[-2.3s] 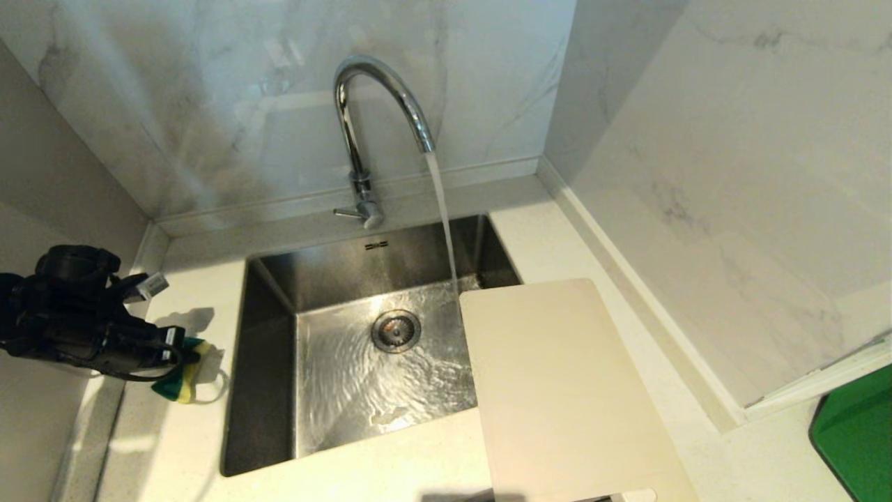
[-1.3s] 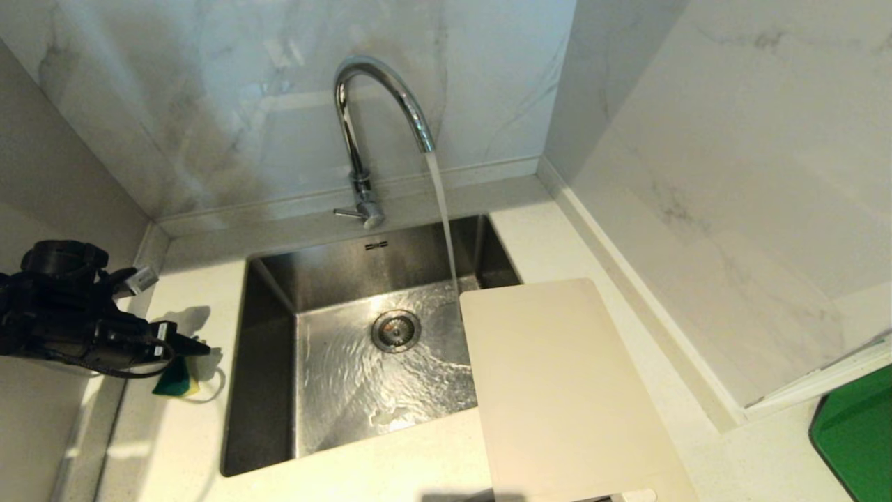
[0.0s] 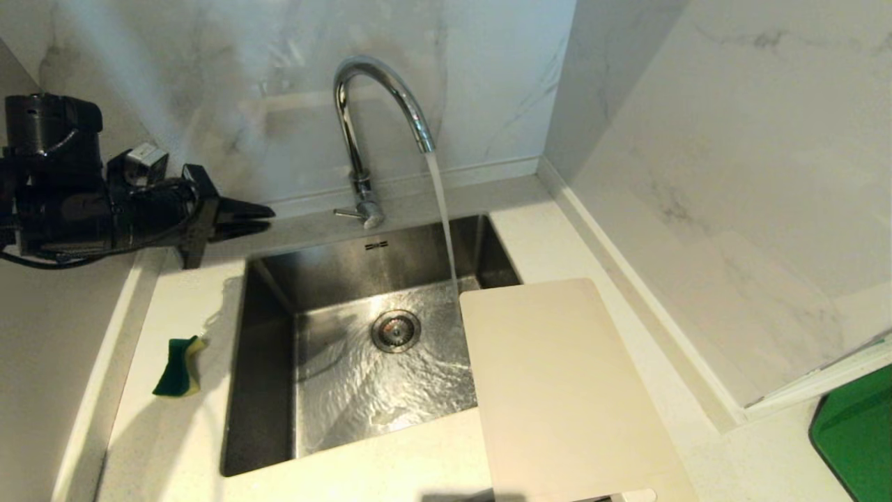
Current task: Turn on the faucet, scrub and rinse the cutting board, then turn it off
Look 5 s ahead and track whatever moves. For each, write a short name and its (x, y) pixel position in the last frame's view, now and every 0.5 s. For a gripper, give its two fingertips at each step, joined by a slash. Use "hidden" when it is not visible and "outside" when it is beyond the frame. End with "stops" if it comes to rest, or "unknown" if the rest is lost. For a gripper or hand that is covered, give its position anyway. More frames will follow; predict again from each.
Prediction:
robot's left gripper: (263, 226)/(267, 217) (303, 198)/(303, 197) (330, 198)/(330, 198) (346, 205)/(346, 204) (358, 223)/(358, 222) (364, 218)/(364, 218) (366, 210)/(366, 210) (365, 208)/(366, 207) (360, 209)/(360, 209) (351, 206)/(351, 206) (350, 205)/(351, 205)

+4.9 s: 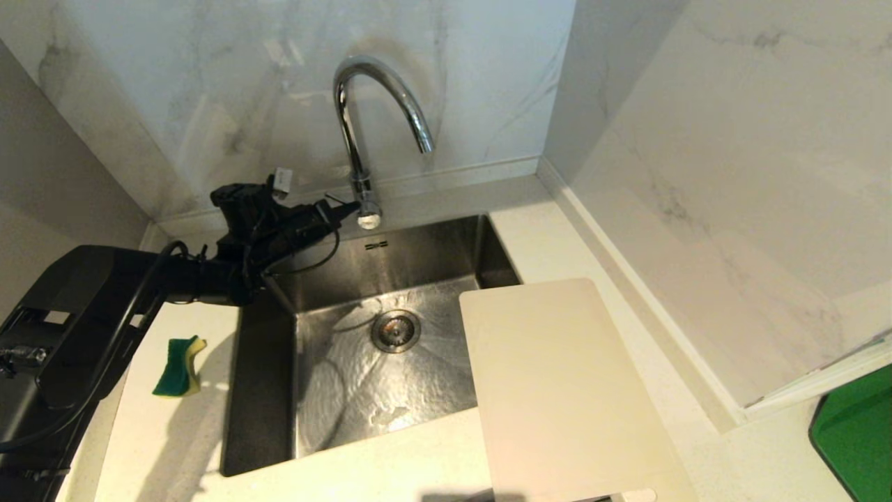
robot's left gripper: (350, 205)/(350, 205) (365, 196)/(365, 196) (367, 169)/(367, 168) (326, 139)/(327, 139) (211, 76)/(212, 76) outside outside outside outside outside outside

